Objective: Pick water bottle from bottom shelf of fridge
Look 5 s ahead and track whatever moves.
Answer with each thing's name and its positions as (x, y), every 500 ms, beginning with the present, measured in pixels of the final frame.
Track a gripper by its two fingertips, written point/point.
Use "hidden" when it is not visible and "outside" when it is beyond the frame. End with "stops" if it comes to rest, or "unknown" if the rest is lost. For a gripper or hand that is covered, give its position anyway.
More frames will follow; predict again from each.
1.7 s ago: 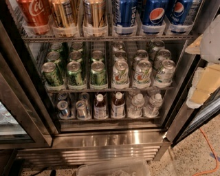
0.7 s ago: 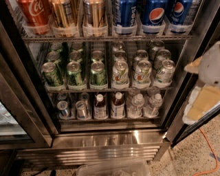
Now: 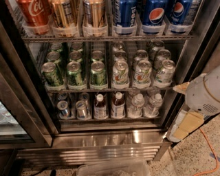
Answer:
robot gripper: (173, 88)/(170, 139) (174, 90)/(171, 141) (174, 97)/(170, 149) (173, 98)/(167, 149) (168, 106)/(160, 155) (159, 114)/(150, 161) (156, 117)/(146, 162) (154, 118)/(143, 161) (151, 117)/(137, 158) (150, 117)/(133, 155) (148, 116)/(129, 152)

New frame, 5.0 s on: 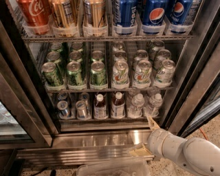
robot gripper: (148, 116)/(129, 152) (150, 115)/(129, 147) (151, 113)/(128, 143) (153, 112)/(128, 139) (156, 110)/(128, 135) (156, 110)/(127, 134) (156, 109)/(127, 129) (154, 109)/(128, 123) (151, 109)/(131, 118) (150, 109)/(131, 117) (148, 107)/(130, 114)

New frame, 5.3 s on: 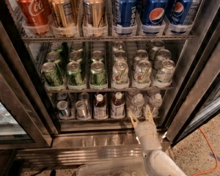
clear water bottle: (136, 106) (136, 106) (136, 106) (136, 106) (136, 105) (137, 105) (137, 105) (136, 104) (135, 103) stops
robot gripper: (147, 106)/(130, 112) (147, 105)/(129, 111) (146, 104)/(129, 109) (146, 102)/(128, 107) (146, 102)/(128, 106) (145, 102)/(128, 106) (144, 103)/(128, 106) (143, 103)/(128, 106) (143, 101)/(127, 105) (142, 100)/(126, 104) (144, 101)/(127, 106)

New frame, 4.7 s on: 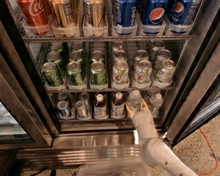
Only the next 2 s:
clear water bottle: (134, 101) (136, 104) (136, 107) (134, 112) (132, 116)
clear water bottle: (133, 96) (134, 98) (135, 100) (135, 102) (136, 105)
robot gripper: (142, 99)/(126, 104) (144, 102)/(128, 107) (144, 105)/(127, 112) (142, 108)/(126, 118) (141, 112)/(124, 124)

